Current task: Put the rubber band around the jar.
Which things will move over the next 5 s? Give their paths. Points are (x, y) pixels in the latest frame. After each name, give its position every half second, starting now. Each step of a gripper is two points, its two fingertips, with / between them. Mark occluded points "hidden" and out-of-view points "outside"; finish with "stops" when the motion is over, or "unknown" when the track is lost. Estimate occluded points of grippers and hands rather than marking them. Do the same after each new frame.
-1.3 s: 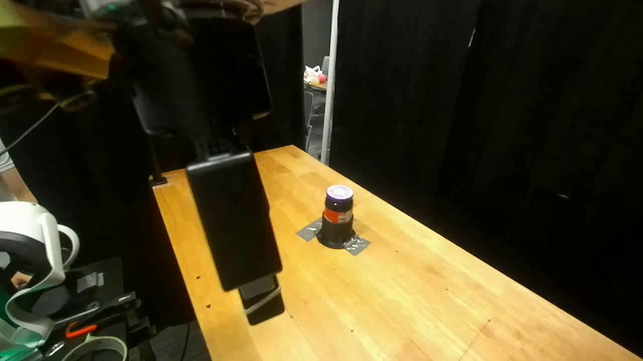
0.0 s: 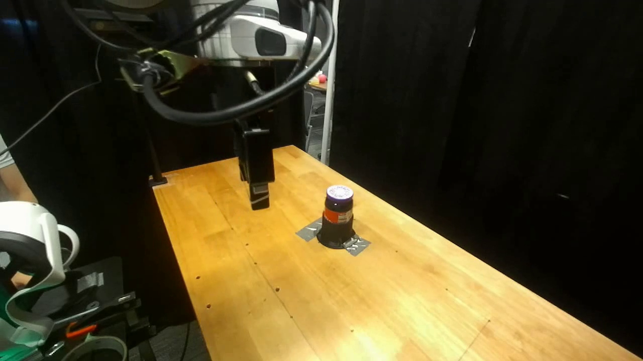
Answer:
tan rubber band: (259, 196) (303, 173) (332, 171) (345, 176) (352, 187) (358, 198) (352, 202) (341, 205) (334, 209) (334, 216) (335, 215)
gripper: (261, 208)/(249, 182) (305, 179)/(292, 159) (334, 177)/(317, 160) (346, 181)/(328, 166) (360, 193)/(342, 179) (362, 204)/(344, 190) (359, 210)/(342, 195) (348, 212)/(330, 197) (340, 219)/(322, 202) (333, 228)/(319, 214) (321, 220)/(318, 216)

